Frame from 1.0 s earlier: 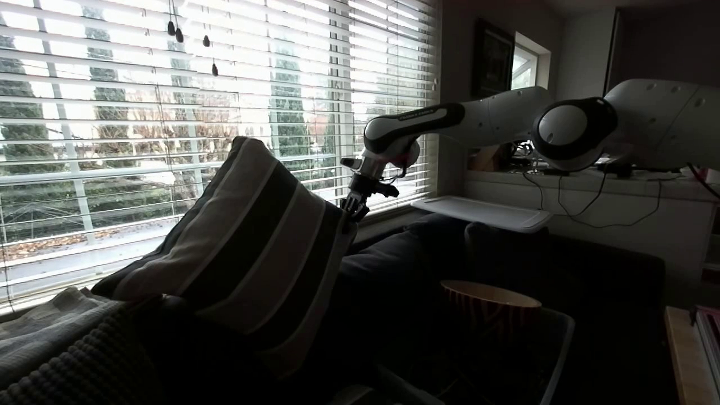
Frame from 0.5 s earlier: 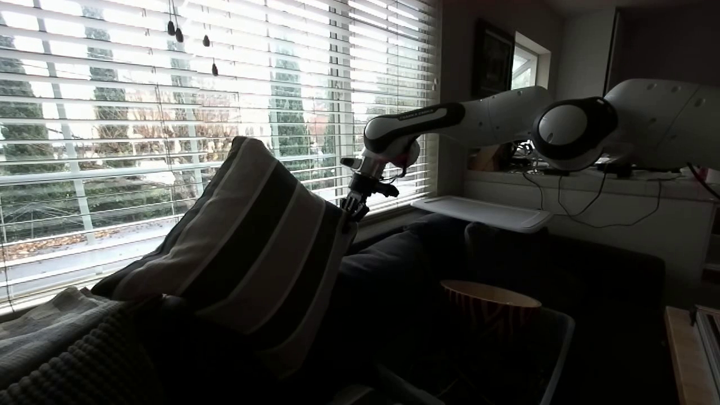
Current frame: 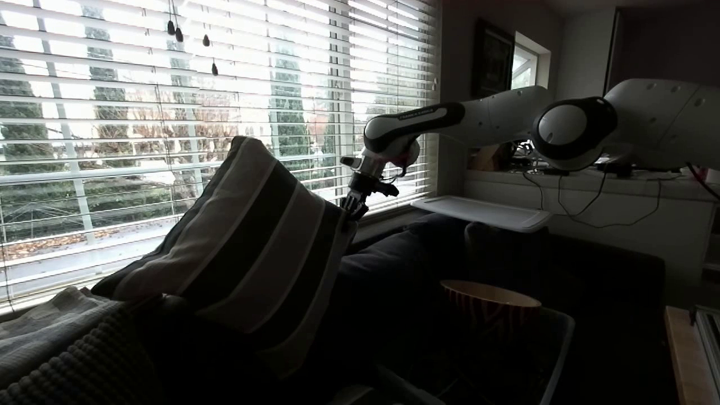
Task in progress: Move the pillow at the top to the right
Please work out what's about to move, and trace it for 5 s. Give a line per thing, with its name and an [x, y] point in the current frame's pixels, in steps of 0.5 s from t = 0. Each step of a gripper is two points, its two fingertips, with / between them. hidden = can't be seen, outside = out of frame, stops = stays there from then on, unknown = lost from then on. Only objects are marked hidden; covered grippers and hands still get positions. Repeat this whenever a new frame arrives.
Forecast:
striped pillow: [245, 254] [246, 250] [253, 243] [308, 227] [331, 223] [351, 221] [379, 217] [400, 213] [415, 212] [423, 214] [426, 217]
gripper: [344, 231]/[346, 232] [342, 220]/[344, 222] [343, 213]/[344, 215] [371, 196]/[371, 197] [397, 190]/[397, 192] [408, 193]/[408, 194] [430, 187]/[430, 188] [451, 186]/[450, 186] [471, 187]/[469, 187] [476, 172]/[469, 174] [451, 156]/[441, 162]

